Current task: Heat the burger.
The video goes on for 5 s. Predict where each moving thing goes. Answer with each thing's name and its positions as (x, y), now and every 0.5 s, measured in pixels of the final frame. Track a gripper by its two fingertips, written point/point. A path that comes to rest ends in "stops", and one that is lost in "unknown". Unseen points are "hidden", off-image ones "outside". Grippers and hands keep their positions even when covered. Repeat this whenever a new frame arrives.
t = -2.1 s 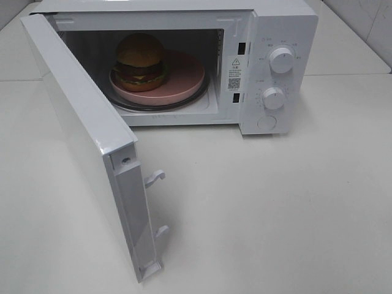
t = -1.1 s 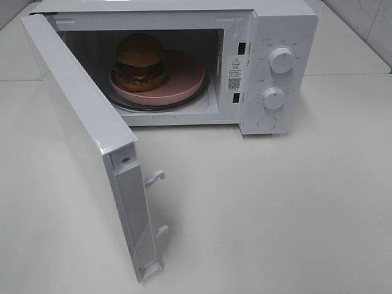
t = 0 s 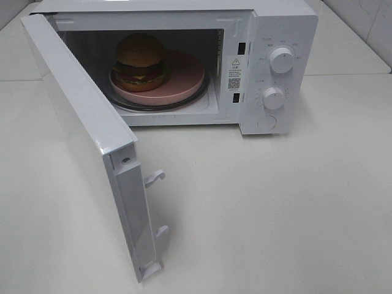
white microwave door: (92, 136) (92, 136) (92, 136) (92, 136) (92, 136) (92, 136) (110, 116) (141, 84) (149, 82) (147, 77) (147, 76)
left gripper: outside outside outside outside outside (27, 62)/(30, 66) (47, 63)/(50, 66) (80, 64)/(83, 67) (113, 59)/(116, 62) (165, 64)/(169, 66) (193, 64)/(197, 66)

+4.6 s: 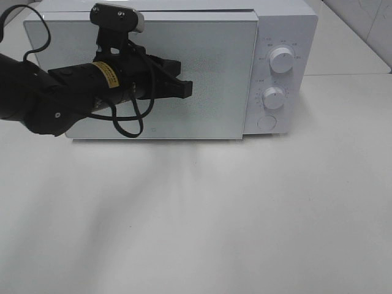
left gripper: (176, 65)/(179, 67) (197, 64)/(201, 66) (219, 63)/(223, 65) (224, 73)/(230, 77) (159, 115)/(191, 133) (48, 160)/(115, 190) (0, 173)/(67, 190) outside outside outside outside

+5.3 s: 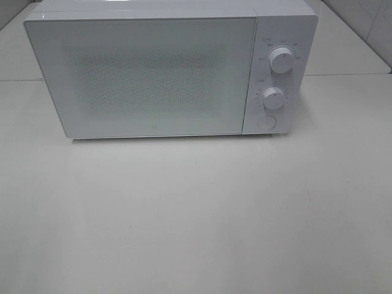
right gripper: outside outside outside outside outside outside outside (355, 80)/(387, 75) (315, 86)/(373, 80) (298, 87)/(355, 83) (281, 88)/(338, 86)

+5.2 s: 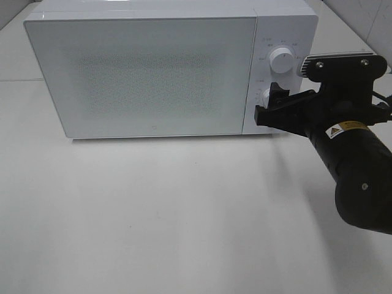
right gripper: (274, 88)/(331, 88) (257, 105)/(314, 104) (249, 100)/(303, 99) (245, 93)/(298, 93) (250, 92)/(294, 94) (257, 92)/(289, 97) (265, 92)/(285, 100) (271, 90)/(277, 107) (275, 89)/(273, 108) stops

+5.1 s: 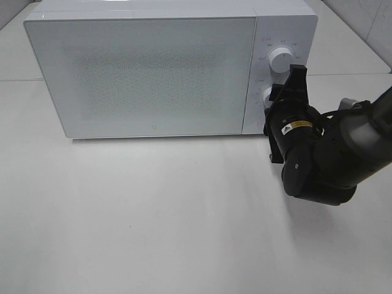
right gripper: (275, 89)/(274, 108) (275, 89)/(274, 108) (276, 91)/(274, 127) (274, 99)/(274, 138) (292, 96)/(300, 112) (310, 94)/(326, 86) (321, 92)/(342, 70) outside outside outside outside

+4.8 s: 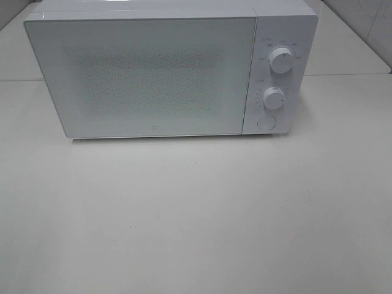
right gripper: outside outside outside outside outside outside outside (388, 97)/(390, 81) (390, 108)/(390, 97) (389, 110)/(389, 104) (388, 113)/(387, 107)

